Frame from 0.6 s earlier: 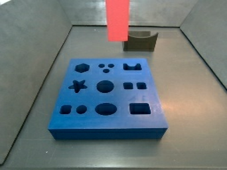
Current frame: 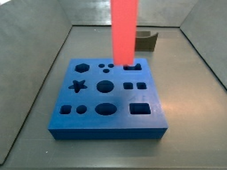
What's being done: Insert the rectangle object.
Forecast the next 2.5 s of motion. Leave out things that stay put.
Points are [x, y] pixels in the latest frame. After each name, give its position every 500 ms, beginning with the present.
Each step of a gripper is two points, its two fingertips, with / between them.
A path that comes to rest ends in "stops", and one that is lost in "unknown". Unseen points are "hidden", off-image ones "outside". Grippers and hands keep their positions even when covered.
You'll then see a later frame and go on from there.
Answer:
red rectangular block: [124, 26] [137, 47] [149, 68] [149, 76] [144, 83] [143, 96]
robot gripper: outside outside [139, 62]/[172, 61] [136, 65]/[169, 63] [131, 72]/[164, 69] [130, 84]/[161, 82]

